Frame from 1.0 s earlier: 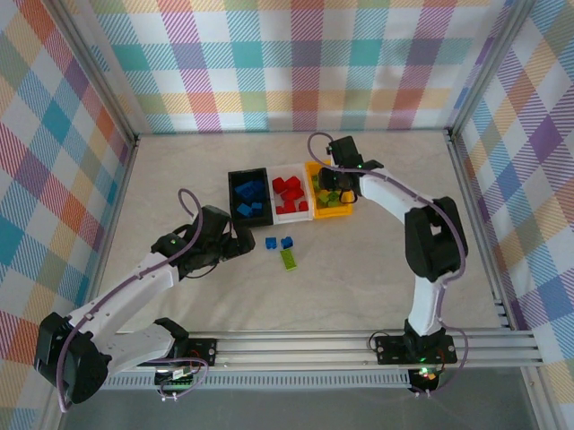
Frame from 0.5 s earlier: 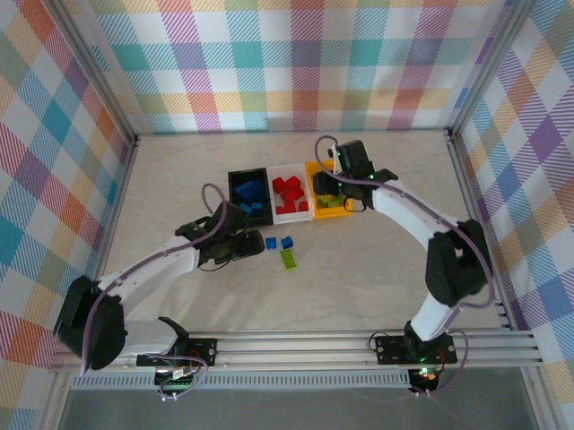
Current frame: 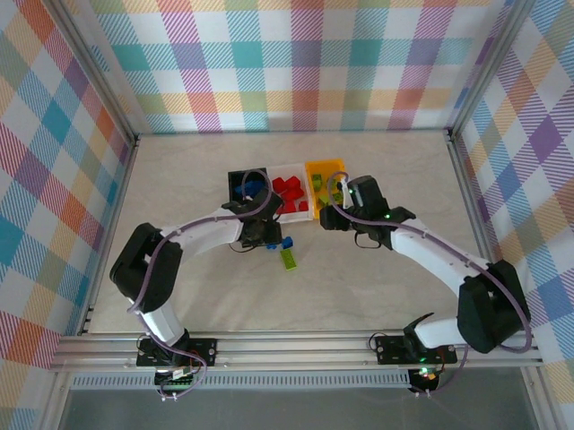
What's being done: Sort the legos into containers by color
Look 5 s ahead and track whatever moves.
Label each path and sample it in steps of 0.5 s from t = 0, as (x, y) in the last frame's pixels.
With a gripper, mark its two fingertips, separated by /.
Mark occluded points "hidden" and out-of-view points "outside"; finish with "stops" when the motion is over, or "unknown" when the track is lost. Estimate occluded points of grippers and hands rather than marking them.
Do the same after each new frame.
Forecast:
small blue lego brick: (271, 243) hidden hidden hidden hidden hidden (261, 211) (261, 211) (261, 211) hidden hidden
long green lego brick: (288, 259) (288, 259) (288, 259) (288, 259) (288, 259) (288, 259) (288, 259) hidden hidden hidden (326, 190)
robot's left gripper: (256, 239)/(274, 237) (259, 239)/(279, 237) (266, 237)/(283, 236) (266, 238)/(275, 238) (244, 201)/(253, 199) (234, 187)/(252, 184) (222, 201)/(254, 191) (205, 244)/(236, 232) (207, 245)/(238, 232) (231, 243)/(262, 238) (257, 246)/(286, 247)
robot's right gripper: (323, 216)/(341, 214) (325, 214)/(343, 212) (327, 218)/(345, 216) (327, 217)/(345, 215) (327, 219)/(345, 217) (322, 233)/(340, 230) (288, 263)/(307, 256) (280, 263)/(294, 256) (292, 259)/(301, 254) (330, 187)/(339, 187) (317, 179)/(336, 180)

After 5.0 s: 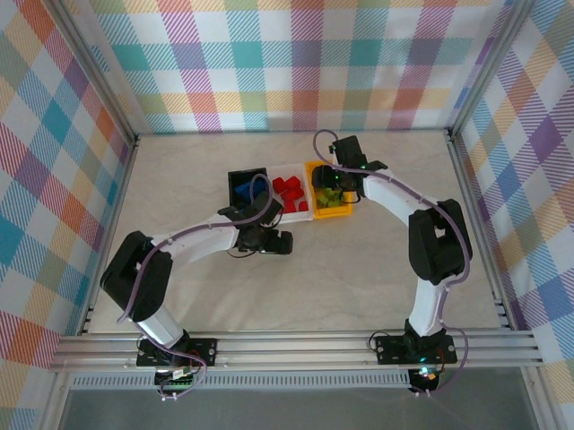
small blue lego brick: hidden hidden (284, 245) hidden hidden (239, 198) stops
robot's left gripper: (257, 246)/(285, 247) (277, 239)/(295, 242) (281, 241)/(288, 242) (248, 205)/(256, 204) (244, 182)/(252, 180) (235, 183)/(262, 179) (197, 192)/(230, 182) (168, 214)/(200, 208) (178, 220)/(208, 216) (177, 215)/(208, 210) (177, 214)/(207, 209)
robot's right gripper: (317, 179)/(336, 180) (327, 185)/(347, 185) (329, 190)/(349, 191) (332, 199)/(351, 200) (331, 201)/(351, 202) (331, 198)/(353, 199) (344, 202)/(374, 205) (356, 206)/(387, 208) (369, 211)/(401, 213) (379, 215)/(409, 215) (385, 207)/(415, 210)

